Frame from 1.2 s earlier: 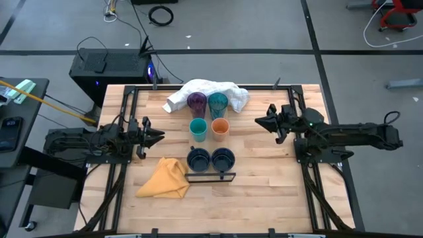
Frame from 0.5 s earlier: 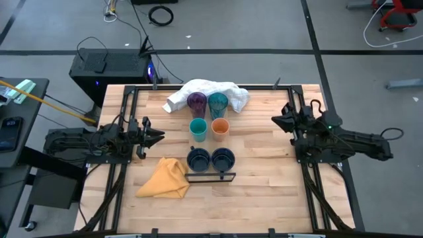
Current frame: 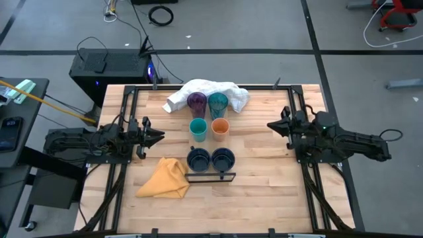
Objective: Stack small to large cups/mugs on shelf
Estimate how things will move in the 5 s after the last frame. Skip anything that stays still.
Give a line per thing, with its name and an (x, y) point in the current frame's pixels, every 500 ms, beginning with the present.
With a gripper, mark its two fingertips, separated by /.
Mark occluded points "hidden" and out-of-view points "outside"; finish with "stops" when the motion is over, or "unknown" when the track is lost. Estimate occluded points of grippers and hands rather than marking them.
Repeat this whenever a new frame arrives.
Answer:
robot's right gripper: (267, 124)/(267, 124) (265, 127)/(265, 127) (265, 127)/(265, 127) (265, 127)/(265, 127) (265, 128)/(265, 128) (262, 132)/(262, 132) stops

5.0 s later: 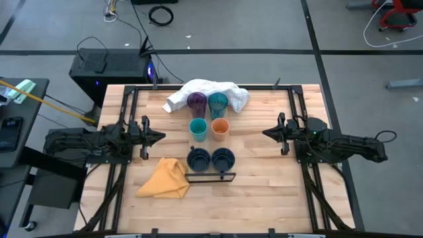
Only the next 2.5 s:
robot's left gripper: (166, 135)/(166, 136) (166, 135)/(166, 136) (165, 145)/(164, 146) stops

